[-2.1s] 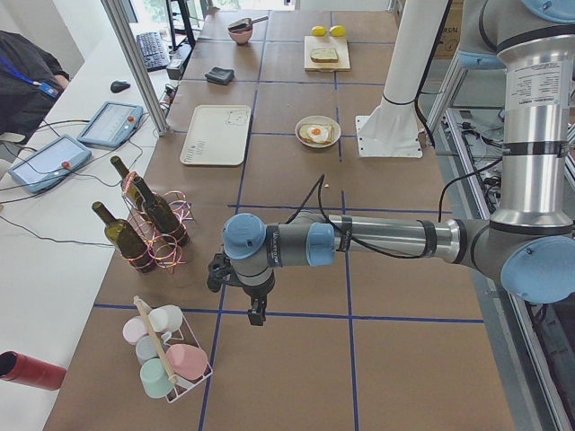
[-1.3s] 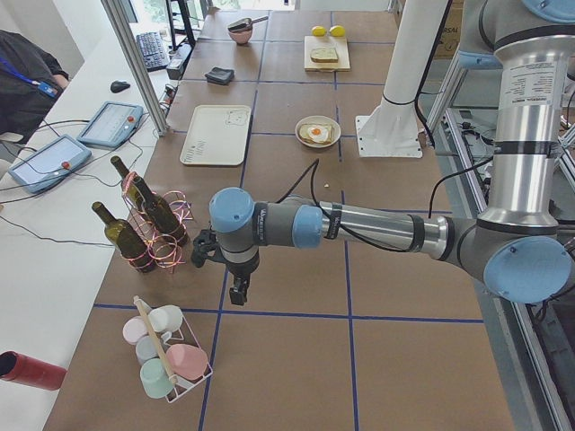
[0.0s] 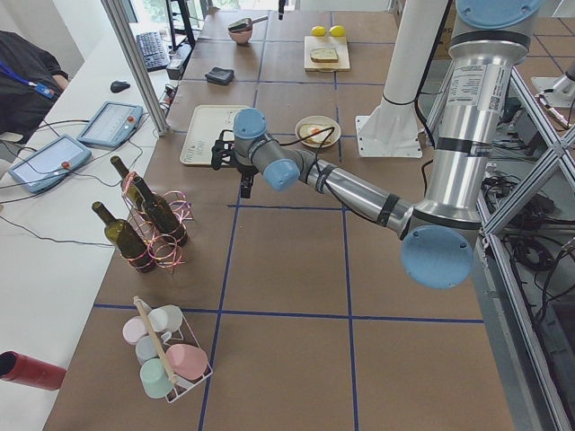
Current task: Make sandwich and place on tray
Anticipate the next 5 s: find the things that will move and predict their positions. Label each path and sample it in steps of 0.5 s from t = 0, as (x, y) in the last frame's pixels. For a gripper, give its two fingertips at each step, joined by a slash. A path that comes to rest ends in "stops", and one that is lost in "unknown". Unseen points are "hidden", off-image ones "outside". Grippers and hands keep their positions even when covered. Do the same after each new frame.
plain bread slice: (323, 55) (323, 55) (323, 55) (323, 55) (323, 55) (323, 55) (324, 55) (324, 56) (321, 53) (316, 47) (306, 43)
robot's left gripper: (247, 195)/(251, 171) (260, 179)/(261, 156) (267, 171)/(267, 149) stops
robot's right gripper: (283, 20)/(284, 14) (300, 31)/(301, 25) (314, 39)/(314, 33) (318, 47)/(318, 41) (323, 50)/(322, 45) (325, 52)/(325, 48) (325, 52)/(325, 50) (325, 51)/(325, 51) (324, 49)/(324, 48) (320, 39)/(320, 39) (310, 32)/(310, 32)

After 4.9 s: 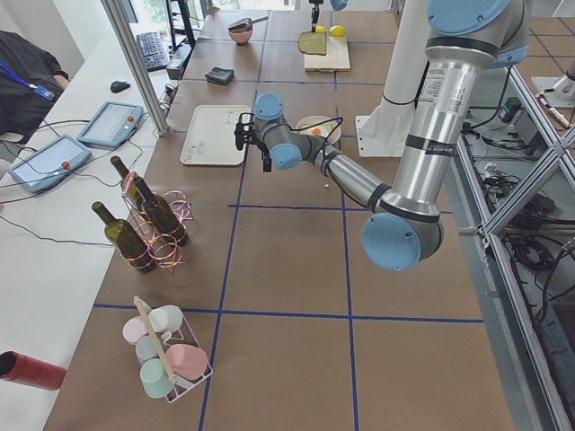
plain bread slice: (312, 43) (292, 43) (297, 69) (306, 99) (311, 114) (314, 118) (316, 123) (317, 125) stops
robot's left gripper: (267, 169)/(267, 148) (267, 171)/(267, 149) (265, 176)/(265, 154) (265, 176)/(265, 155) (265, 176)/(265, 154) (265, 175)/(265, 153) (265, 174)/(265, 152) (267, 171)/(266, 150) (281, 162)/(279, 141) (302, 156)/(299, 139) (315, 151)/(313, 141)
robot's right gripper: (314, 33)/(314, 34) (294, 32)/(294, 32) (288, 56)/(288, 56) (307, 93)/(307, 93) (315, 108)/(315, 108) (318, 113)/(318, 113) (317, 113)/(317, 114) (307, 105)/(309, 106) (298, 94)/(301, 89) (295, 82)/(296, 73) (291, 71)/(291, 62)

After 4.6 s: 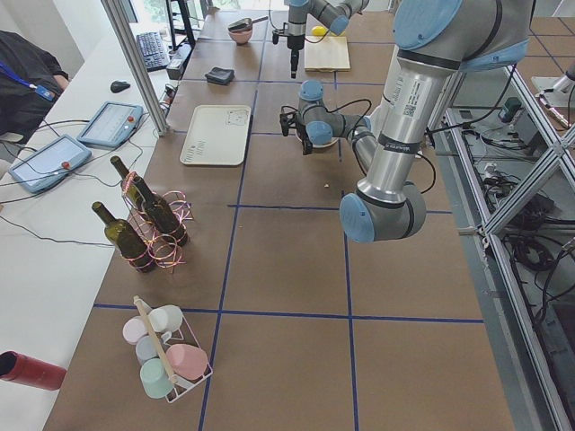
robot's left gripper: (305, 155)/(302, 138) (316, 151)/(314, 141) (322, 151)/(320, 142) stops
robot's right gripper: (294, 80)/(295, 71) (290, 70)/(290, 61) stops

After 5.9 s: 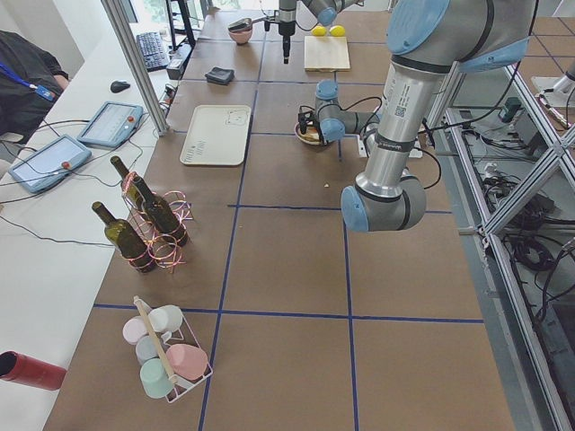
plain bread slice: (315, 127) (294, 121) (273, 114) (240, 115) (222, 119) (217, 122) stops
round white plate: (317, 130) (296, 124) (275, 117) (243, 118) (225, 123) (220, 126) stops
toast with fried egg: (315, 132) (294, 126) (274, 119) (241, 121) (223, 125) (219, 129) stops
robot's left gripper: (322, 146)/(321, 144) (309, 135)/(309, 134) (290, 129)/(289, 128) (259, 132)/(259, 131) (238, 132)/(237, 131) (234, 137)/(233, 136) (243, 144)/(233, 131) (255, 149)/(246, 131) (246, 157)/(243, 138) (223, 186)/(228, 167) (220, 232)/(230, 209)
robot's right gripper: (287, 64)/(287, 55) (286, 55)/(285, 46) (285, 38)/(283, 28) (282, 22)/(279, 14) (283, 14)/(281, 6) (283, 11)/(282, 2) (283, 8)/outside (289, 5)/outside stops

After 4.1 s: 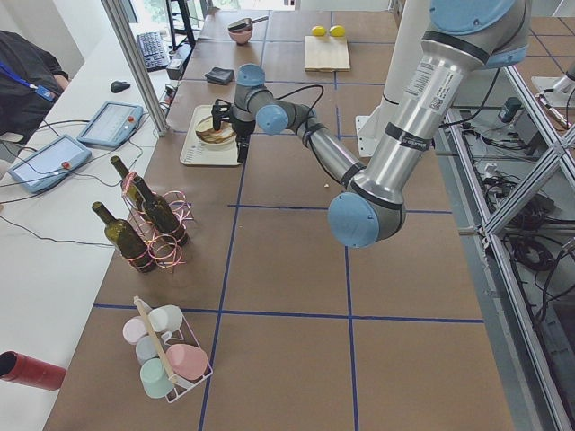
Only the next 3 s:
robot's left gripper: (239, 163)/(239, 144) (217, 197)/(224, 178) (227, 248)/(238, 223) (244, 297)/(254, 267) (251, 311)/(259, 279) stops

